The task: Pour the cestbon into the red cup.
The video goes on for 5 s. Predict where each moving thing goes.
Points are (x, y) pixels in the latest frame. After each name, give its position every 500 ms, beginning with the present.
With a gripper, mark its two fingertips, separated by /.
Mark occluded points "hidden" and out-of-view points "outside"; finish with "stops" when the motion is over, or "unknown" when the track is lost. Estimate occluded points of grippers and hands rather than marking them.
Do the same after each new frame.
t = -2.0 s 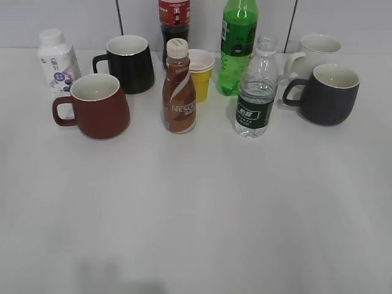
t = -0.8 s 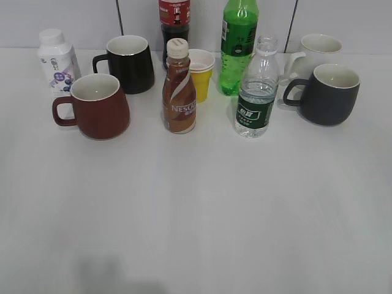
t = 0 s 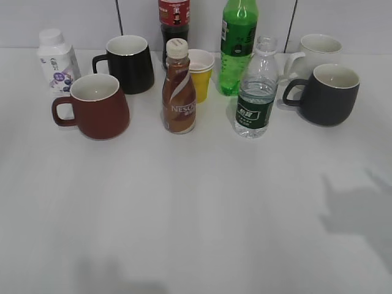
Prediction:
red mug: (96, 107) (96, 107) (96, 107) (95, 106) (95, 106) (95, 106) (95, 106) (96, 105) (100, 102) (93, 97) (100, 102)
robot's left gripper: outside outside (7, 87)/(23, 88) (34, 120)/(56, 123) (37, 119)/(60, 121) (39, 107)/(59, 109) (48, 108)/(67, 111) (61, 101)/(77, 103) (73, 96)/(77, 97) (51, 86)/(55, 87) (57, 77)/(61, 79)
robot's right gripper: outside outside (366, 75)/outside (354, 73)/outside (353, 73)/outside (353, 74)/outside (352, 76)/outside (351, 76)/outside (343, 78)/(383, 68) (276, 94)/(309, 81) (245, 103)/(272, 90)

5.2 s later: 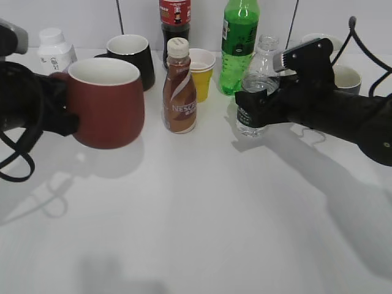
red mug: (103, 103) (140, 128) (165, 144) (183, 151) (196, 151) (202, 154) (208, 157) (210, 161) (211, 161) (211, 161) (209, 156)
clear Cestbon water bottle: (258, 88) (257, 84) (261, 65) (261, 60) (256, 72) (255, 76) (254, 79) (253, 77) (253, 74) (252, 72) (254, 68)
robot's left gripper: (69, 86)/(73, 87) (109, 103)/(113, 105) (140, 116)/(143, 119) (165, 107)/(168, 110) (174, 117)/(177, 120) (185, 120)/(187, 123) (186, 120)/(188, 123) (190, 121)/(193, 124) stops
robot's right gripper: (240, 97)/(266, 85) (234, 97)/(254, 88) (242, 84)/(263, 70) (240, 84)/(252, 54) (241, 82)/(248, 50) (244, 81)/(245, 50) (245, 79)/(243, 50) (246, 74)/(242, 46) (246, 64)/(241, 37) (247, 61)/(242, 33) (246, 61)/(244, 32)

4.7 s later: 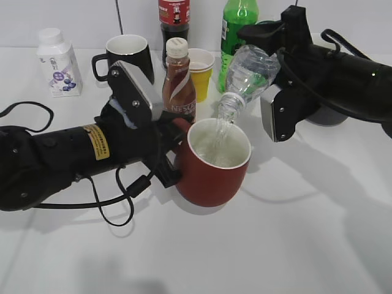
red mug: (211, 162) (207, 152) (185, 125) (120, 96) (83, 89) (100, 93) (100, 98) stops
clear Cestbon water bottle: (252, 71) (256, 65) (254, 45) (268, 27) (271, 36) (274, 42) (272, 46) (267, 54) (259, 73) (251, 78) (251, 78)
robot's left gripper: (190, 122)/(193, 125) (183, 116)/(186, 119) (161, 96)/(164, 98) (85, 79)/(89, 80) (43, 79)/(47, 80) (71, 86)/(74, 87) (68, 92)/(75, 93) (55, 97)/(74, 100) (46, 87)/(67, 90) (35, 83)/(57, 84) (38, 88)/(59, 89)
robot's right gripper: (247, 61)/(242, 33) (243, 69)/(246, 37) (230, 53)/(249, 26) (241, 38)/(265, 26) (245, 47)/(268, 38) (246, 53)/(269, 44) (245, 59)/(268, 50) (241, 68)/(263, 58) (235, 90)/(255, 81) (229, 102)/(256, 92) (245, 111)/(274, 102)

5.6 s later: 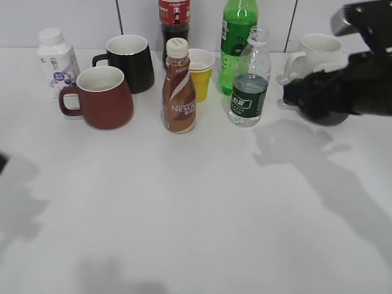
robot's right gripper: (288, 93)/(320, 85) (371, 112)/outside (368, 207)/outside outside outside outside outside outside stops

